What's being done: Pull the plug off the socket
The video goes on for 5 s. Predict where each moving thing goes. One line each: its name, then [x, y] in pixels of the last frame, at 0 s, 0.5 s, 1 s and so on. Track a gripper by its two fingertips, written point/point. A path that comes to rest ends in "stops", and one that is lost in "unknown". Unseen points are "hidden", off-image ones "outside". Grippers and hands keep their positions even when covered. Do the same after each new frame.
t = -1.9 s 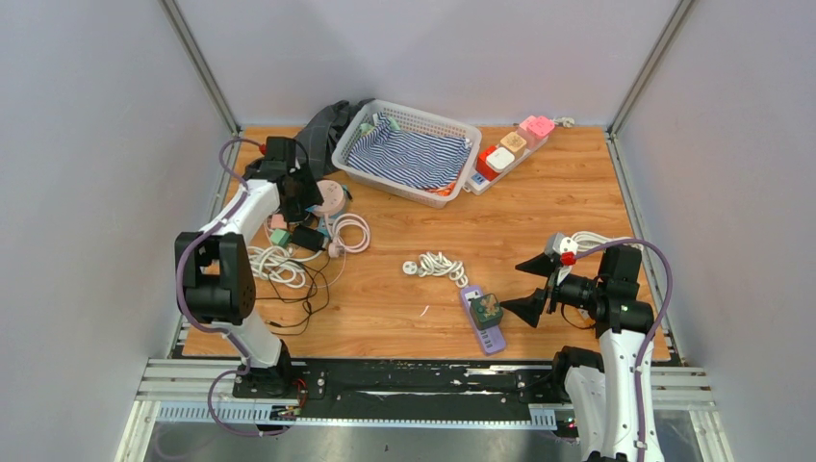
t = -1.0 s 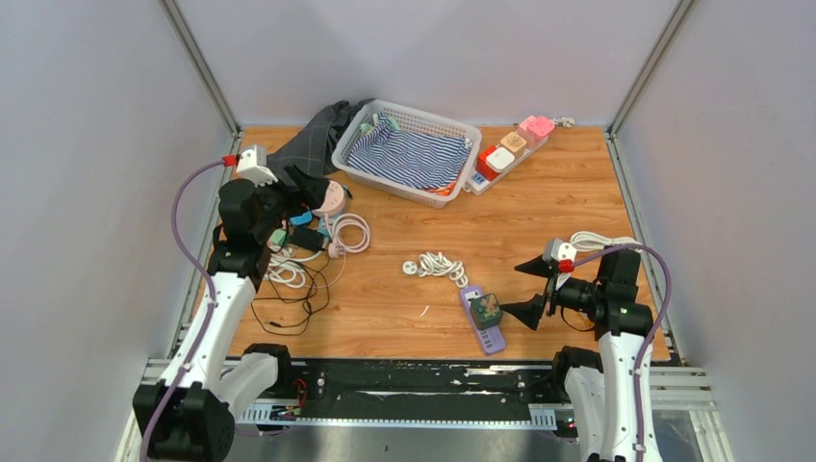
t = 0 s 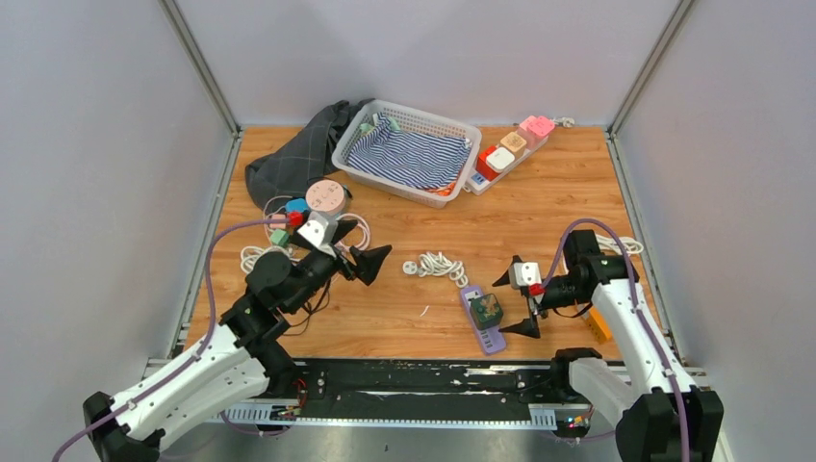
dark green cube plug: [485, 310] [485, 310] [485, 310] [485, 311] [489, 302] [497, 282] [496, 278] [496, 276] [497, 275] [500, 276] [503, 279]
purple power strip: [482, 319] [482, 319] [482, 319] [482, 320] [485, 311] [490, 293] [489, 290] [488, 288] [489, 288] [492, 289] [496, 293]
robot's left gripper: [358, 221]/[390, 244] [340, 218]/[378, 235] [331, 216]/[370, 231] [336, 218]/[374, 234] [387, 255]/[414, 271] [424, 295]/[449, 313] [451, 298]/[476, 327] [468, 293]/[490, 321] [471, 295]/[483, 308] [477, 300]/[491, 314] [483, 304]/[497, 317]
robot's right gripper: [498, 329]/[492, 287] [493, 327]/[483, 287] [489, 332]/[477, 295] [487, 326]/[479, 303] [488, 322]/[483, 299] [490, 290]/[498, 272] [488, 286]/[497, 271] [488, 286]/[497, 270] [488, 285]/[497, 270] [491, 289]/[500, 273] [494, 292]/[502, 274]

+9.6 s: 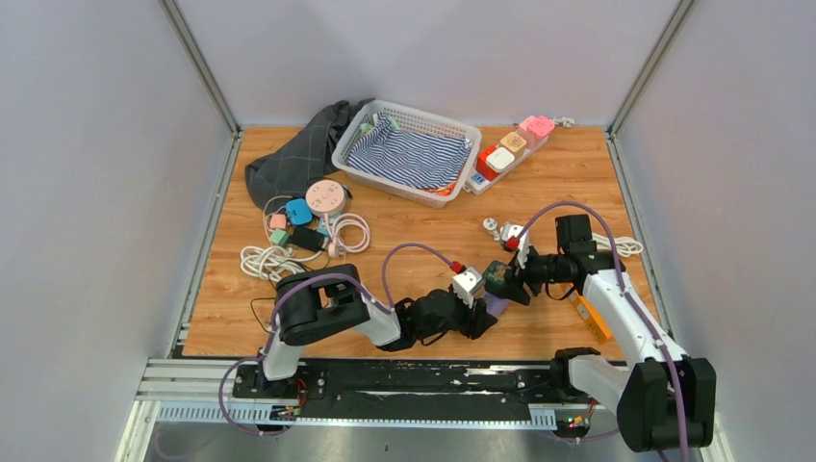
dark green cube plug: [500, 278] [502, 275] [503, 272] [504, 269] [503, 273] [500, 287] [498, 299] [496, 308] [496, 311] stops
robot's left gripper: [484, 306]/[496, 318] [483, 306]/[495, 317] [482, 305]/[494, 316] [480, 305]/[492, 317] [460, 301]/[481, 323] [440, 291]/[459, 321] [463, 298]/[471, 341] [478, 286]/[487, 329] [492, 298]/[495, 333] [495, 301]/[497, 331] [495, 306]/[496, 333]
robot's right gripper: [496, 293]/[503, 272] [497, 290]/[506, 272] [499, 286]/[509, 270] [501, 280]/[512, 264] [500, 285]/[509, 265] [500, 304]/[502, 278] [500, 316]/[499, 288] [498, 324]/[496, 297] [498, 326]/[495, 299] [499, 328]/[496, 301] [499, 335]/[495, 292]

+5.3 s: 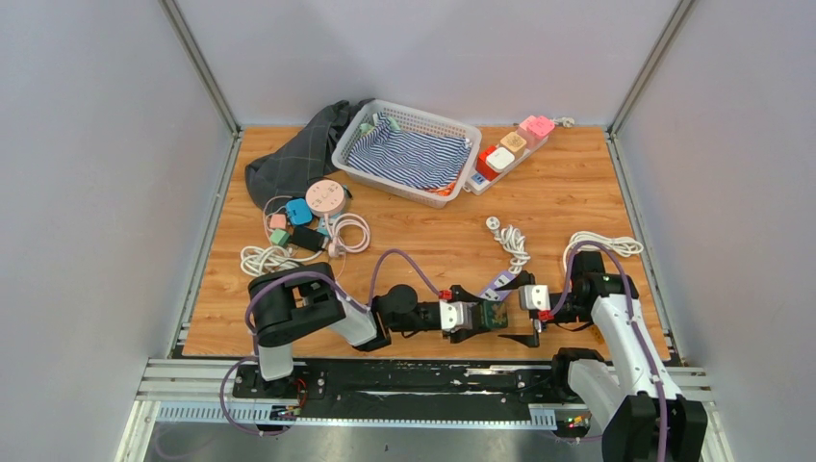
dark green cube plug: [492, 315] [471, 283] [446, 240] [393, 200] hidden hidden hidden hidden hidden [296, 225] [296, 235]
robot's left gripper: [488, 304]/[491, 330] [466, 274]/[475, 294] [440, 228]/[453, 243] [377, 192]/[397, 199] [332, 185]/[355, 184] [311, 197]/[333, 192] [297, 208]/[319, 201] [295, 210]/[316, 203] [278, 220]/[299, 210] [282, 221]/[302, 211] [279, 225]/[308, 211]
robot's right gripper: [498, 333]/[495, 291] [500, 329]/[500, 286] [504, 324]/[505, 281] [507, 322]/[508, 281] stops

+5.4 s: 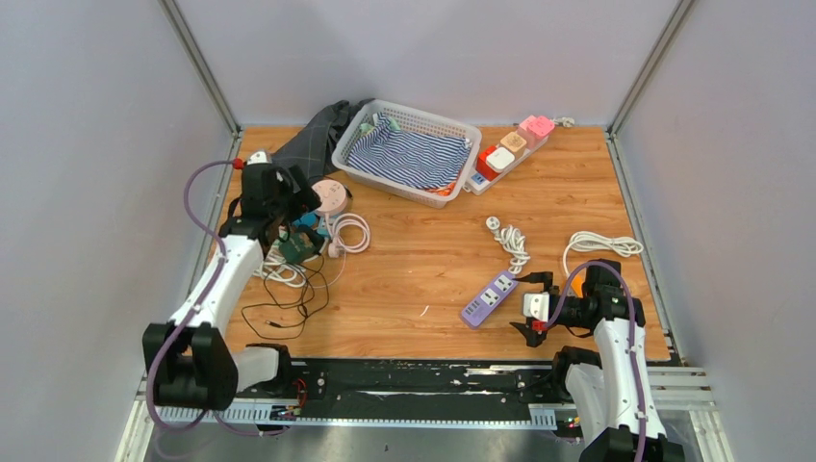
purple power strip: [488, 299] [488, 299] [488, 299] [488, 299] [488, 299] [488, 299] [488, 299] [491, 299] [464, 287] [420, 255] [394, 238]
robot's left gripper: [285, 212]/[316, 195] [344, 188]/[370, 186] [403, 211]/[425, 230] [441, 247]/[461, 274] [463, 272]/[484, 302] [462, 276]/[485, 305] [470, 288]/[491, 319] [478, 295]/[489, 309] [454, 284]/[468, 295] [408, 258]/[425, 260] [384, 238]/[400, 234]
robot's right gripper: [510, 321]/[512, 280] [510, 321]/[513, 280] [510, 321]/[513, 280] [511, 320]/[514, 279] [513, 317]/[518, 277] [520, 303]/[533, 265] stops

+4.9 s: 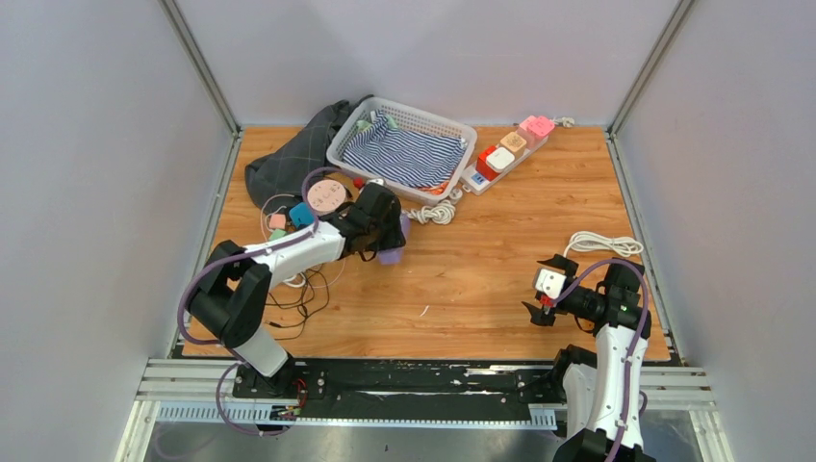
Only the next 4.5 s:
robot's left gripper: [387, 243]/[403, 240] [380, 228]/[396, 223] [376, 233]/[406, 225] [376, 232]/[410, 226] [368, 200]/[401, 205] [329, 186]/[365, 198] [376, 204]/[404, 217] [422, 194]/[450, 205] [460, 172]/[486, 192] [473, 161]/[500, 181]
robot's right gripper: [523, 300]/[537, 262] [522, 301]/[537, 263] [522, 303]/[536, 265] [522, 303]/[536, 265] [522, 303]/[536, 265] [523, 302]/[537, 264] [528, 284]/[547, 246] [543, 215]/[567, 192] [532, 212]/[556, 199] [532, 213]/[556, 201]

